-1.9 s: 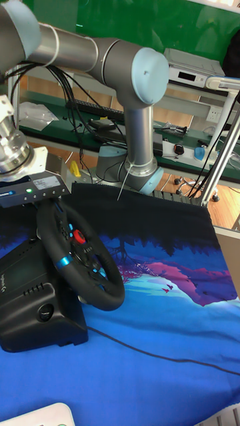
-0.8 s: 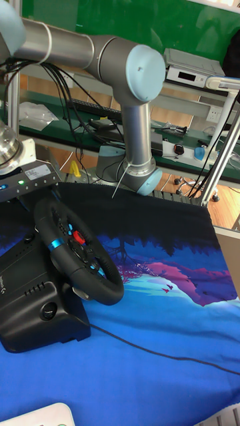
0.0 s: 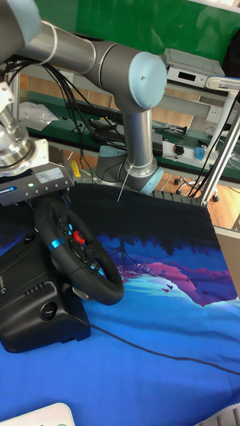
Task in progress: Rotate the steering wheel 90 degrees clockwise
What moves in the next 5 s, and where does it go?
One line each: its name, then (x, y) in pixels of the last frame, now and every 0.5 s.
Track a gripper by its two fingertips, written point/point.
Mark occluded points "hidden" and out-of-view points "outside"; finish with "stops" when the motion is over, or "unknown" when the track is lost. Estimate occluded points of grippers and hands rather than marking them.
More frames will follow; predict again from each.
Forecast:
black steering wheel with base: (62, 270) (62, 270) (62, 270) (62, 269) (62, 268) (62, 266) (61, 266) (61, 266) (64, 267) (68, 266) (69, 266)
parallel two-finger gripper: (39, 215)/(69, 207) (39, 217)/(64, 210) (40, 218)/(60, 214) (40, 218)/(58, 214) (40, 217)/(58, 213) (40, 216)/(58, 212) (38, 215)/(60, 209) (35, 213)/(62, 205) (36, 214)/(65, 205) (42, 218)/(68, 209) (48, 217)/(69, 210)

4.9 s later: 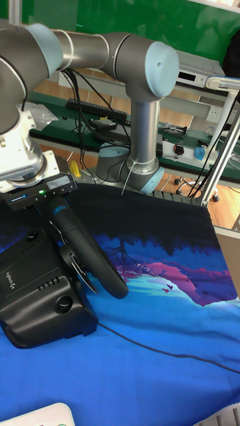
black steering wheel with base: (69, 265) (68, 271) (66, 276) (66, 279) stops
parallel two-finger gripper: (47, 218)/(69, 210) (50, 215)/(73, 208) (53, 211)/(77, 205) (61, 209)/(83, 204) (75, 208)/(94, 204) (77, 198)/(96, 193) (76, 188)/(95, 182) (80, 181)/(98, 176) (79, 175)/(97, 172) (75, 169)/(94, 167) (71, 164)/(90, 162)

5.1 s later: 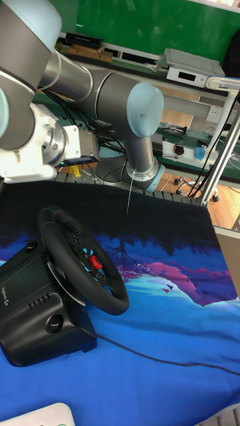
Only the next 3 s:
parallel two-finger gripper: (71, 163)/(89, 161) (73, 175)/(92, 172) (71, 183)/(89, 181) (60, 185)/(78, 186) (63, 195)/(82, 195) (69, 205)/(89, 206) (76, 216)/(96, 216)

